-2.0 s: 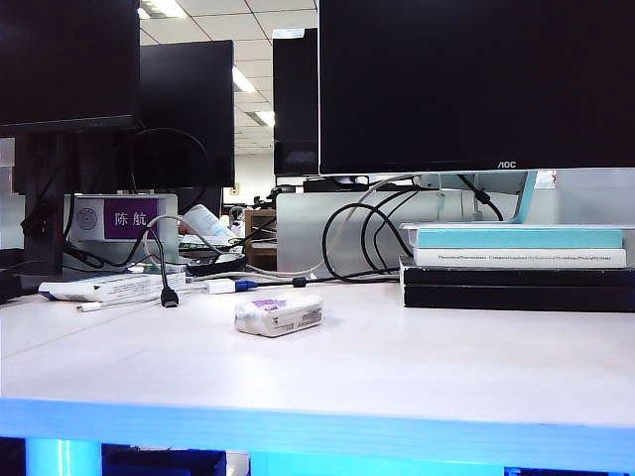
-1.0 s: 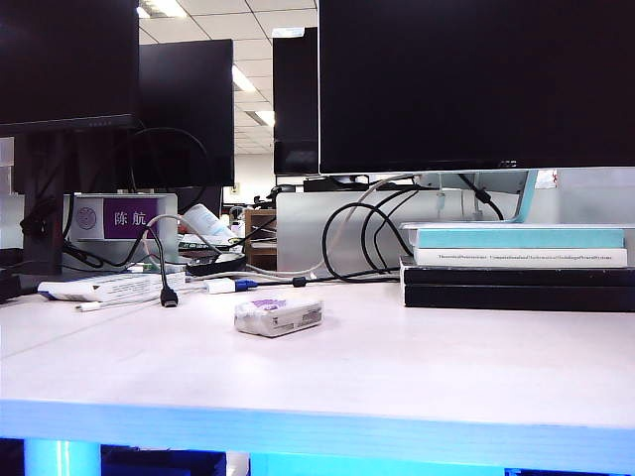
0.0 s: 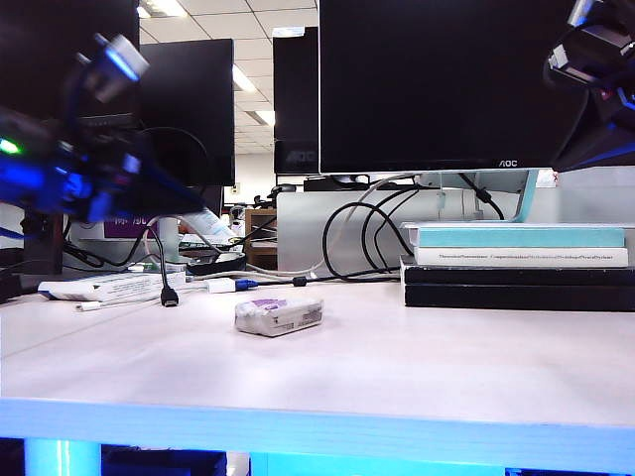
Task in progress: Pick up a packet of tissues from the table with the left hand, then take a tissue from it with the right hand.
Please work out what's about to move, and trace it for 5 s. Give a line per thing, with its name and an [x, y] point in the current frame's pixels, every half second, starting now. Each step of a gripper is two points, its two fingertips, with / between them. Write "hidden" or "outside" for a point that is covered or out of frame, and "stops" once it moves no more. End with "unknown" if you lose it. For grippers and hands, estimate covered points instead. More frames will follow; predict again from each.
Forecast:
white and purple tissue packet: [279, 316] [279, 316] [279, 316] [279, 316] [283, 315] [287, 314] [322, 296] [358, 242] [411, 193] [438, 170] [435, 140]
folded white tissue: hidden hidden hidden hidden hidden hidden hidden hidden [406, 174] [434, 149] [431, 119]
robot's left gripper: [189, 212]/[217, 212] [219, 247]/[260, 240] [255, 283]/[307, 286] [253, 315]/[306, 319] [261, 327]/[315, 329] [277, 333]/[300, 335] [321, 292]/[337, 291] [339, 253]/[345, 245] [395, 224]/[396, 208] [415, 199]/[422, 184] [415, 169]/[421, 153]
robot's right gripper: [551, 165]/[552, 165] [552, 167]/[553, 167] [557, 175]/[558, 175] [560, 180]/[561, 180] [558, 173]/[559, 174] [561, 174]/[562, 174] [541, 177]/[542, 178] [490, 102]/[499, 130] [487, 35]/[490, 74] [489, 46]/[493, 86] [490, 79]/[495, 117]

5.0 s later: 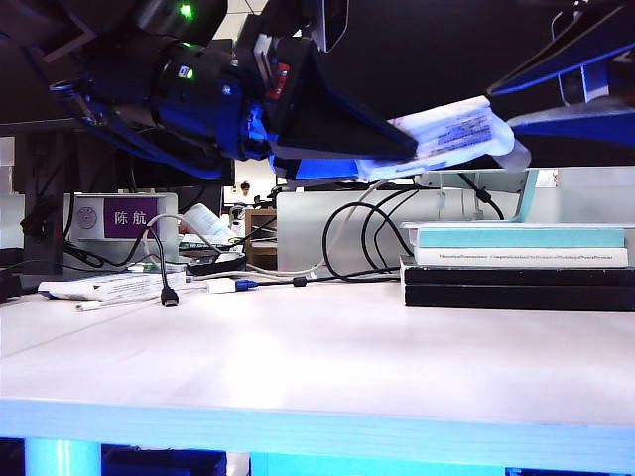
white and purple tissue packet: [435, 140] [446, 144] [452, 144] [444, 152] [398, 191] [352, 217] [345, 259] [342, 304] [339, 319] stops
folded white tissue: [431, 119] [443, 123] [448, 124] [454, 132] [482, 165] [529, 212] [545, 279] [538, 324] [533, 333] stops
robot's left gripper: [415, 169]/[421, 153] [427, 175]/[436, 160] [431, 173]/[440, 158] [432, 174]/[442, 160] [397, 205]/[407, 196] [327, 235]/[342, 236] [344, 280]/[365, 276] [324, 301]/[376, 290] [297, 221]/[350, 205] [93, 114]/[156, 108] outside/[20, 113]
robot's right gripper: [490, 78]/[495, 116] [489, 66]/[492, 105] [484, 85]/[486, 110] [459, 96]/[459, 100] [496, 156]/[497, 159] [540, 203]/[541, 205] [557, 274]/[559, 276] [539, 315]/[579, 338] [533, 212]/[590, 245] outside outside

